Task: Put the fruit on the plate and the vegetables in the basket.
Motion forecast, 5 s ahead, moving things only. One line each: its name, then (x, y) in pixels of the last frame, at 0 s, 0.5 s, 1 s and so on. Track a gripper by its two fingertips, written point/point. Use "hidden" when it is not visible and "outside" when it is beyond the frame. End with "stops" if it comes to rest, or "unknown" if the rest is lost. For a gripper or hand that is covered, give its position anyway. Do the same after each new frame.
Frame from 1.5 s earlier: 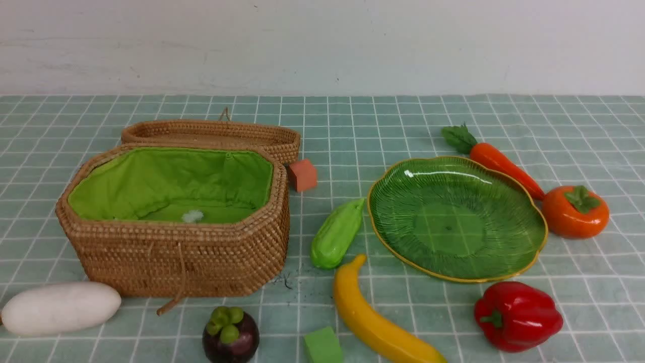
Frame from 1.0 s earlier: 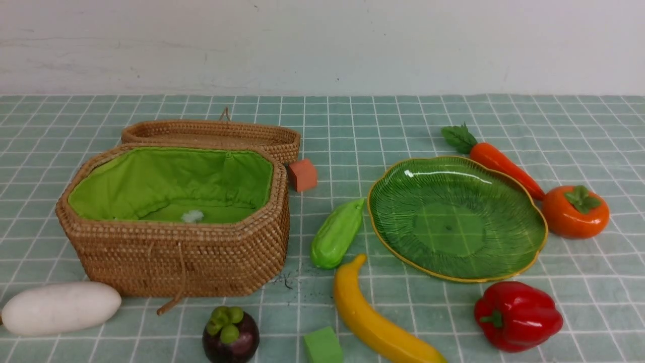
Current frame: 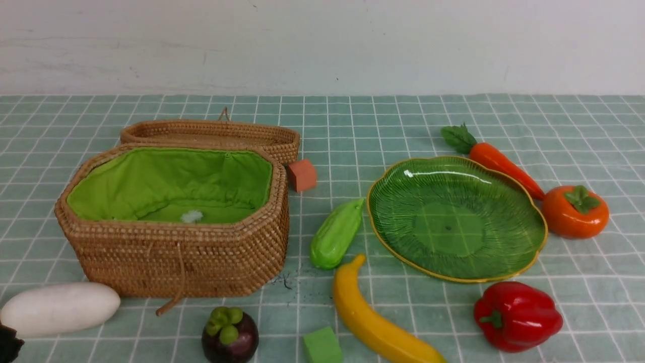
white radish: (61, 309) (61, 309) (61, 309) (61, 309) (61, 309) (61, 309) (61, 308) (52, 311) (62, 276) (135, 144) (181, 161)
robot's left gripper: (1, 344)/(1, 332) (113, 351)/(113, 351) (84, 288)/(84, 288) (6, 290)/(6, 290) (9, 313)/(20, 330) (26, 273)/(36, 319) (56, 290)/(62, 333) (50, 294)/(51, 334) (18, 282)/(23, 326) (118, 96)/(142, 142) (174, 140)/(187, 178)

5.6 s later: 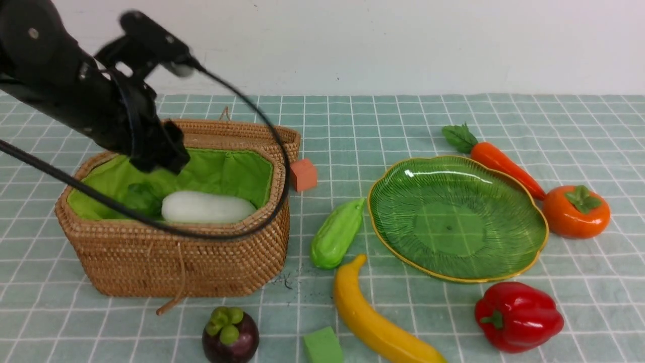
purple mangosteen: (231, 336) (231, 336) (231, 336) (231, 336) hidden hidden hidden (439, 237) stops
yellow banana: (377, 323) (377, 323) (377, 323) (377, 323) (377, 323) (377, 323) (377, 323) (377, 323) (377, 323) (377, 322) (391, 297)
robot's left gripper: (159, 142)/(184, 163) (224, 312)/(224, 312) (204, 319)/(244, 329) (208, 314)/(264, 324) (217, 332)/(267, 338) (386, 200)/(437, 215) (425, 206)/(466, 221) (402, 191)/(447, 210) (374, 259)/(374, 259) (399, 312)/(391, 359) (401, 317)/(394, 342)

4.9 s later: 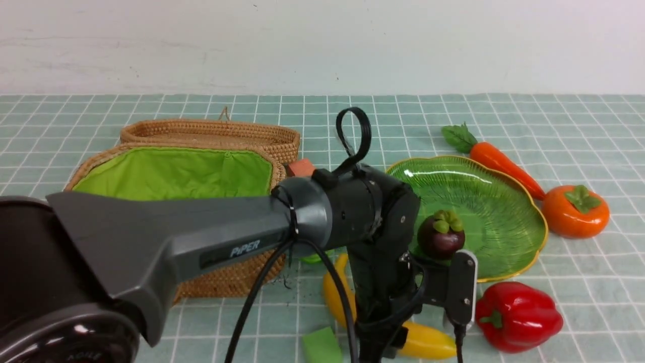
yellow banana: (375, 319) (453, 211) (471, 178) (457, 198) (456, 214) stops
green gourd: (330, 233) (330, 234) (330, 234) (330, 234) (330, 234) (330, 234) (330, 234) (327, 233) (324, 232) (334, 157) (198, 163)
robot's left gripper: (395, 328)/(389, 352) (470, 186)/(465, 213) (495, 184)/(499, 208) (489, 188)/(497, 227) (462, 220)/(480, 241) (328, 221)/(338, 227) (329, 199)/(356, 224) (321, 211)/(344, 237) (321, 217)/(342, 241) (331, 108)/(361, 139) (144, 137)/(156, 176)

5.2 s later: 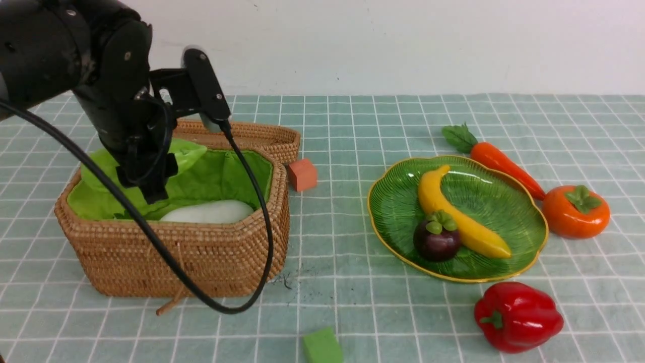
green gourd: (144, 165) (160, 188) (153, 205) (147, 208) stops
red bell pepper: (518, 317) (518, 317) (518, 317) (518, 317) (518, 317) (517, 317) (515, 318) (509, 317) (492, 314) (480, 313) (479, 314)
robot's left gripper: (146, 146)/(157, 181) (153, 146)/(178, 193) (197, 127)/(199, 128) (133, 303)/(133, 303) outside outside outside outside (92, 334)/(92, 334) (92, 340)/(92, 340) (92, 342)/(92, 342)
robot's right gripper: outside outside (634, 362)/(642, 352) (607, 341)/(619, 332) (581, 333)/(582, 313) (554, 340)/(546, 282) (552, 346)/(537, 292) (544, 347)/(531, 298) (535, 345)/(526, 301) (534, 350)/(528, 309) (503, 346)/(508, 293)

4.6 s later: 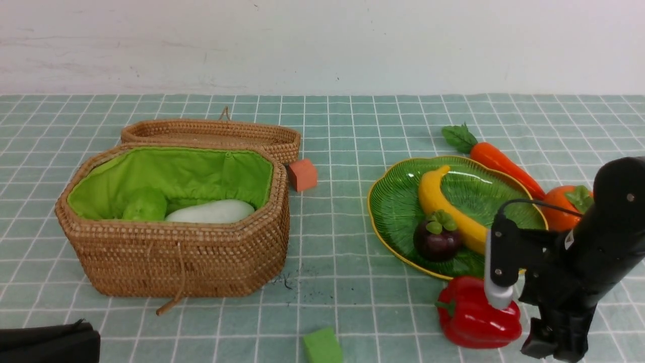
red bell pepper: (479, 314) (479, 314) (470, 312) (461, 310) (451, 308) (439, 305) (426, 302) (421, 300) (418, 298) (411, 292) (411, 291)
robot's right gripper: (528, 353)/(525, 304) (498, 340)/(504, 288) (477, 343)/(482, 292) (478, 341)/(481, 296) (480, 338)/(480, 289) (466, 336)/(465, 286) (463, 333)/(462, 298) (467, 343)/(477, 305) (425, 337)/(461, 298) (422, 331)/(458, 295) (440, 322)/(464, 275)

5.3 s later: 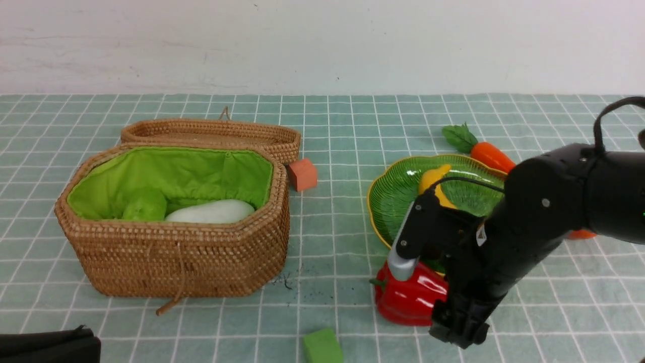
yellow banana: (456, 216) (456, 216) (456, 216) (456, 216) (456, 214) (456, 214) (454, 216) (448, 220) (443, 222) (442, 218) (442, 215)
red bell pepper: (411, 291) (404, 291) (404, 291) (404, 291) (399, 285) (395, 282) (385, 281) (374, 287) (371, 292) (370, 292) (366, 287)
green leaf-shaped plate: (457, 217) (457, 217) (457, 217) (457, 217) (457, 217) (457, 217) (455, 219) (449, 224) (445, 224) (445, 218) (445, 218)
robot's right gripper: (438, 334)/(452, 284) (438, 335)/(448, 284) (433, 306)/(446, 254) (425, 316)/(439, 268) (417, 312)/(429, 266) (414, 311)/(425, 265) (414, 304)/(423, 270) (426, 302)/(428, 293) (420, 276)/(429, 254) (393, 293)/(421, 254) (370, 299)/(400, 256)

